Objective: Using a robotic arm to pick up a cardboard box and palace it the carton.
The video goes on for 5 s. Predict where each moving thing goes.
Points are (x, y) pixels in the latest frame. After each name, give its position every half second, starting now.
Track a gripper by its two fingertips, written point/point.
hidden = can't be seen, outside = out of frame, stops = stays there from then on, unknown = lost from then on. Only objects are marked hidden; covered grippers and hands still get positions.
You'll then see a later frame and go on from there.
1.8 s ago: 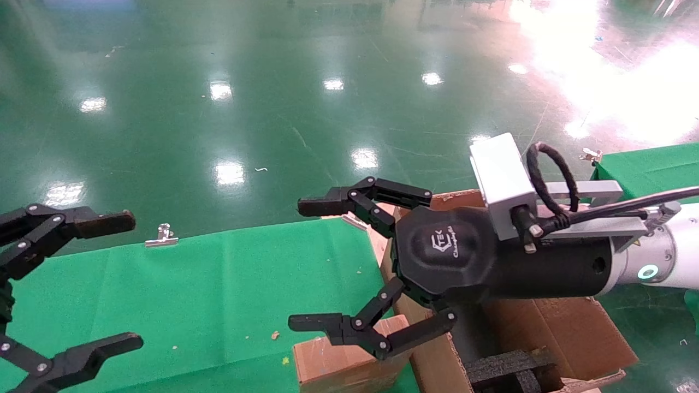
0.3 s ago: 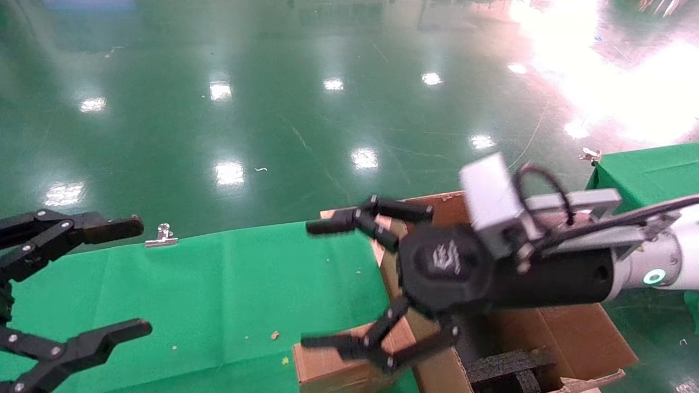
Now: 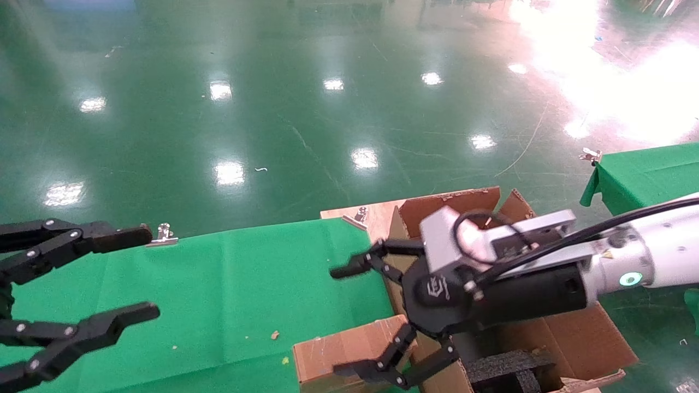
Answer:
small brown cardboard box: (352, 359) (352, 359) (352, 359) (352, 359) (352, 359) (345, 329) (333, 278) (321, 227) (369, 189) (461, 188) (532, 227)
robot's left gripper: (95, 319)/(88, 243) (104, 293)/(101, 262) (105, 280)/(104, 273) (105, 280)/(105, 273) (105, 290)/(102, 264) (97, 314)/(91, 246) (86, 333)/(78, 236) (81, 340)/(73, 232) stops
robot's right gripper: (340, 356)/(335, 282) (366, 376)/(351, 314) (370, 381)/(348, 326) (380, 377)/(354, 327) (378, 376)/(354, 329) (370, 372)/(354, 337) (360, 358)/(352, 341) (339, 272)/(335, 260) (334, 199)/(330, 188) (418, 169)/(415, 158) (526, 198)/(524, 189)

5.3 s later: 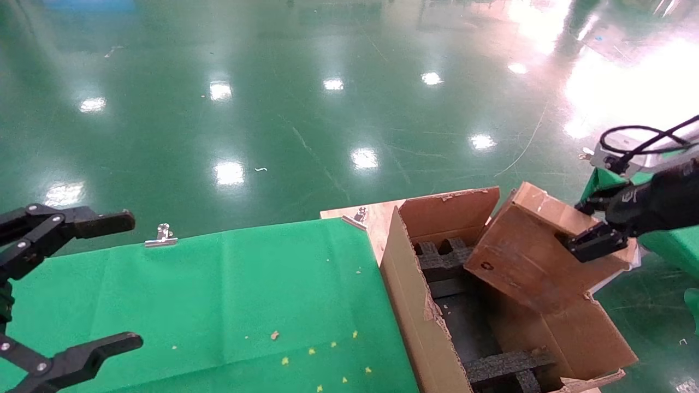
small brown cardboard box: (547, 249) (553, 260) (555, 258) (550, 262) (536, 271) (529, 275) (522, 284) (519, 294) (518, 299) (517, 302) (516, 306)
robot's right gripper: (544, 225)/(546, 217) (562, 241)/(566, 236) (565, 240)/(569, 236) (565, 240)/(571, 237) (544, 251)/(550, 249) (531, 257)/(537, 255) (524, 265)/(530, 263) (518, 280)/(524, 278) (515, 294)/(521, 292) stops

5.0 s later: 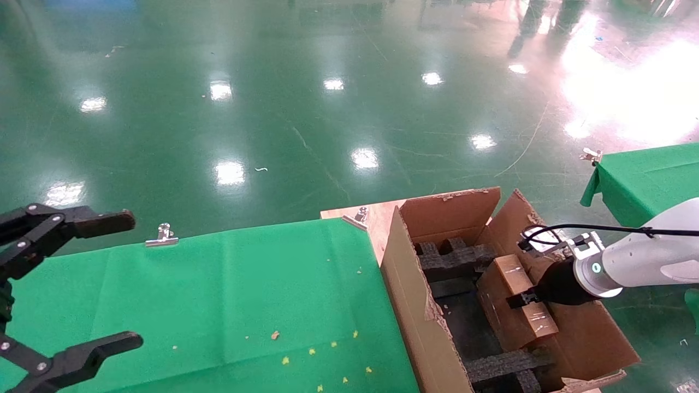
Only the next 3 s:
small brown cardboard box: (516, 306) (504, 318) stops
robot's right gripper: (511, 296)/(522, 292) (505, 280)/(526, 271) (476, 218)/(505, 204) (413, 188)/(443, 172) (390, 190)/(419, 173) (346, 210)/(371, 182) (306, 237)/(326, 193)

